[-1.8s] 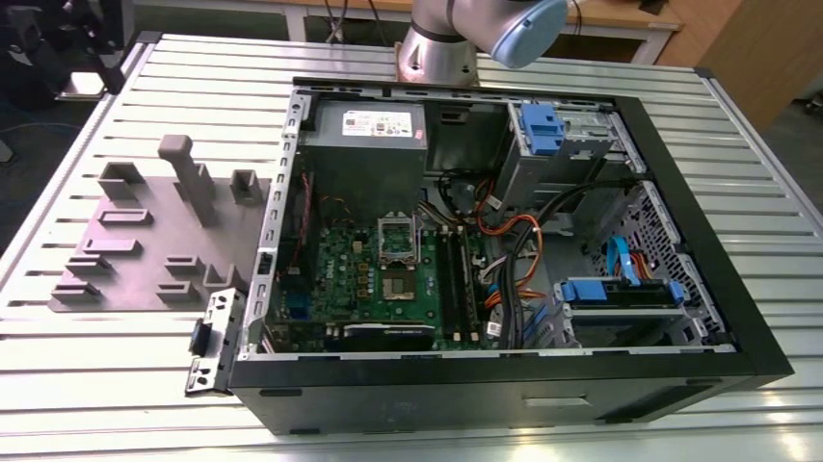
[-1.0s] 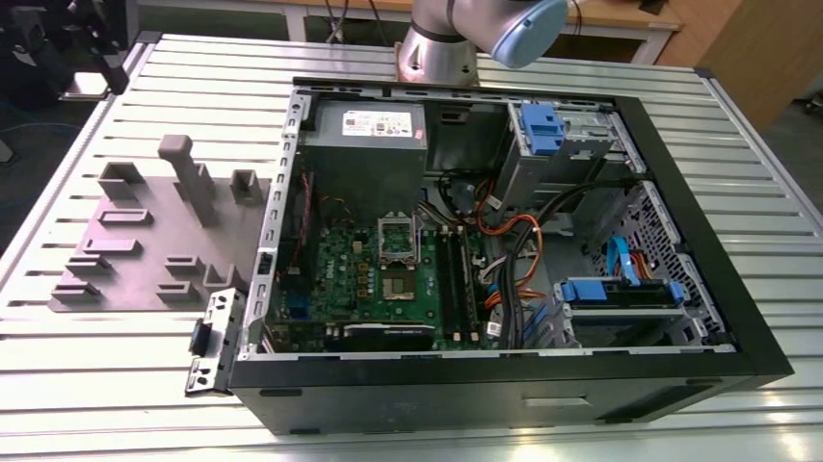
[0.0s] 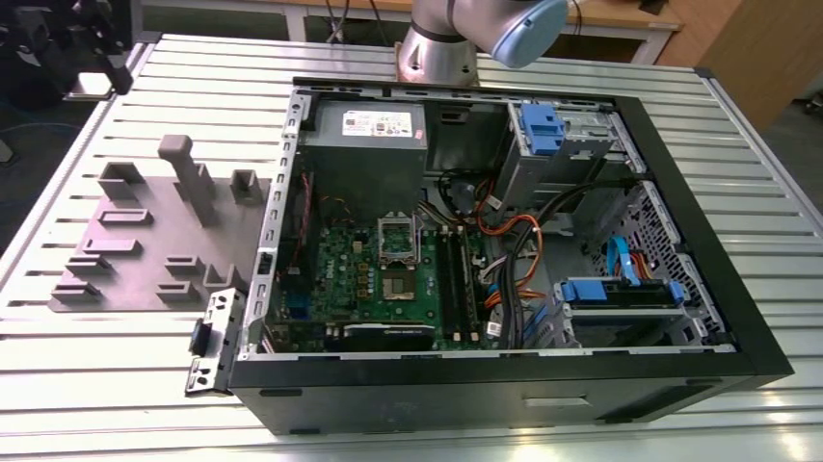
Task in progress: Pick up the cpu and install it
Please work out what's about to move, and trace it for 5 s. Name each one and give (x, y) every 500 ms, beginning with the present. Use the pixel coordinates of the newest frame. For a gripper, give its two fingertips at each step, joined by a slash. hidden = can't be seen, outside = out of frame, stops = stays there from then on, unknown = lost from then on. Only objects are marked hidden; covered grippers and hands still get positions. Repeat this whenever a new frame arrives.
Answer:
square silver CPU: (91, 85) (94, 85) (96, 86) (98, 86) (99, 86) (100, 86) (103, 86) (105, 87) stops

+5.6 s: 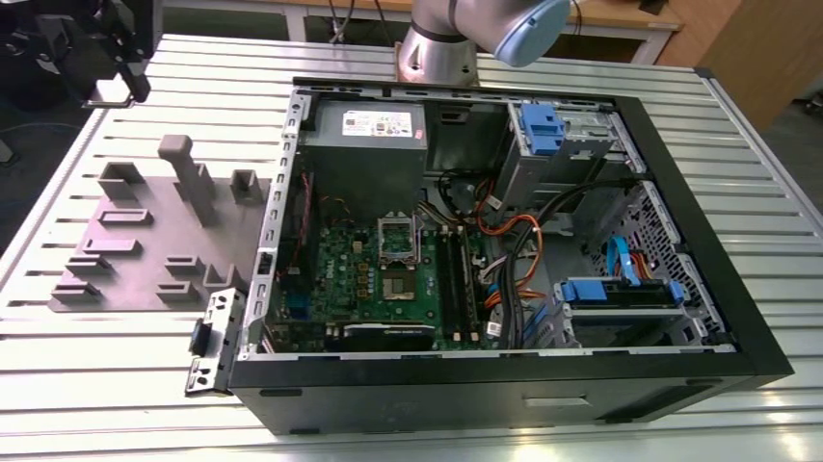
square silver CPU: (111, 92) (112, 92) (116, 93) (120, 94) (120, 95) (120, 97) (120, 99) (125, 99) (130, 99) stops
gripper: (144, 105)/(98, 105) (146, 105)/(100, 105) (151, 105)/(104, 105) (153, 106)/(107, 106) (151, 110)/(105, 110) (151, 111)/(105, 111) (153, 111)/(107, 111) (160, 111)/(113, 111) (164, 111)/(117, 111) (167, 111)/(120, 111) (170, 111)/(124, 111)

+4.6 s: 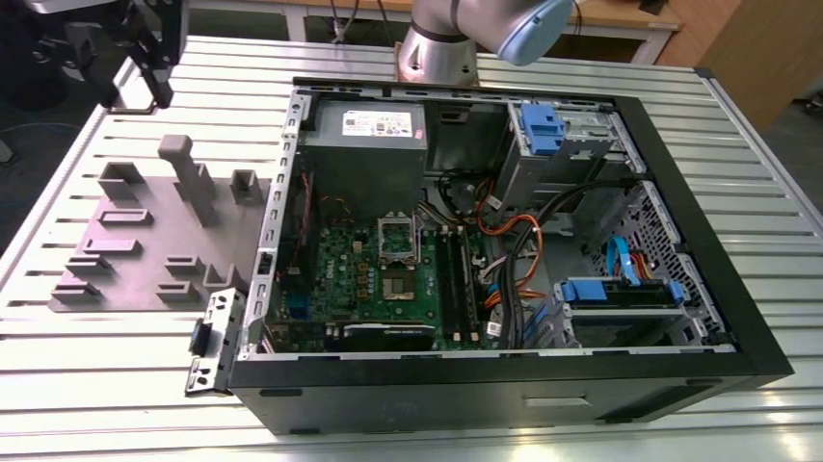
square silver CPU: (132, 99) (136, 99) (140, 100) (144, 100) (147, 100) (150, 100) (154, 100) (158, 100) (161, 100) stops
gripper: (167, 111)/(121, 111) (171, 111)/(124, 111) (174, 111)/(128, 111) (177, 111)/(131, 111) (181, 111)/(134, 111) (184, 111)/(138, 111) (187, 112)/(141, 112) (191, 112)/(145, 112) (194, 112)/(148, 112) stops

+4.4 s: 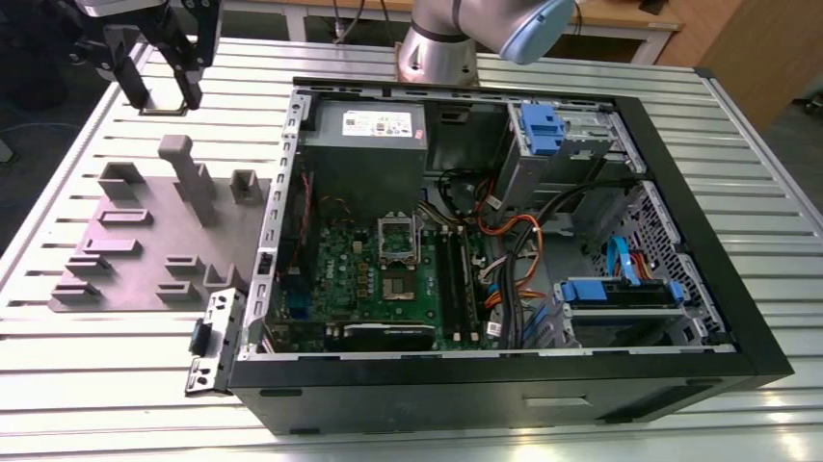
square silver CPU: (163, 100) (166, 100) (169, 100) (171, 100) (174, 101) (176, 101) (179, 101) (181, 101) (183, 101) (186, 101) (190, 101)
gripper: (196, 112)/(150, 112) (199, 112)/(153, 112) (201, 112)/(156, 112) (204, 112)/(158, 112) (207, 112)/(161, 112) (210, 112)/(164, 112) (212, 112)/(167, 112) (214, 112)/(168, 112) (215, 112)/(170, 112) (218, 112)/(173, 112) (222, 112)/(177, 112)

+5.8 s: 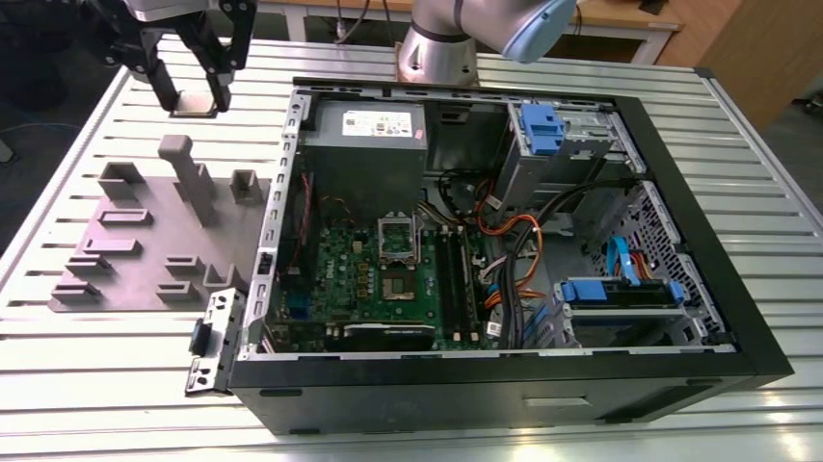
square silver CPU: (193, 103) (193, 105) (193, 108) (195, 110) (196, 113) (198, 115) (199, 116) (200, 116) (202, 117) (208, 117) (214, 118)
gripper: (225, 113)/(179, 114) (224, 116)/(179, 116) (226, 116)/(180, 116) (230, 116)/(185, 116) (232, 117)/(187, 117) (230, 125)/(184, 125) (230, 126)/(184, 126) (230, 126)/(184, 126) (234, 126)/(187, 126) (240, 126)/(194, 126) (249, 126)/(203, 127)

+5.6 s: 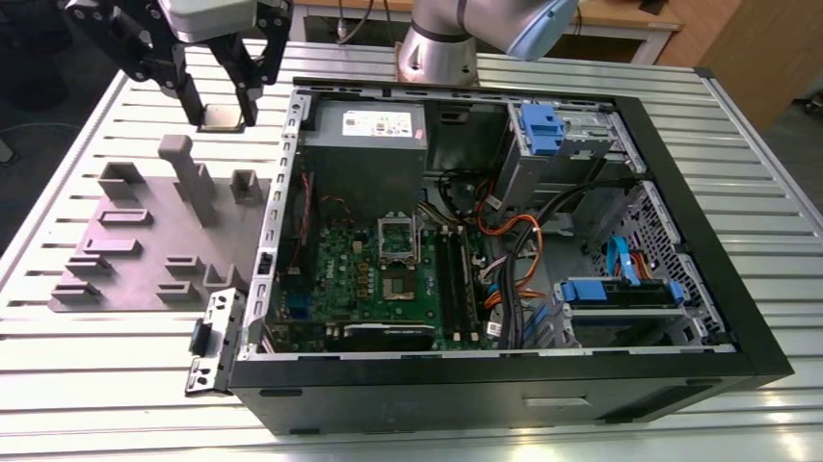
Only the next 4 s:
square silver CPU: (221, 118) (221, 119) (223, 119) (225, 119) (229, 120) (234, 120) (238, 121) (241, 123) (245, 125)
gripper: (252, 127)/(206, 127) (252, 128)/(206, 128) (252, 129)/(206, 129) (256, 129)/(209, 129) (263, 129)/(217, 130) (267, 130)/(221, 130) (268, 130)/(222, 130) (268, 133)/(222, 133) (274, 135)/(228, 135)

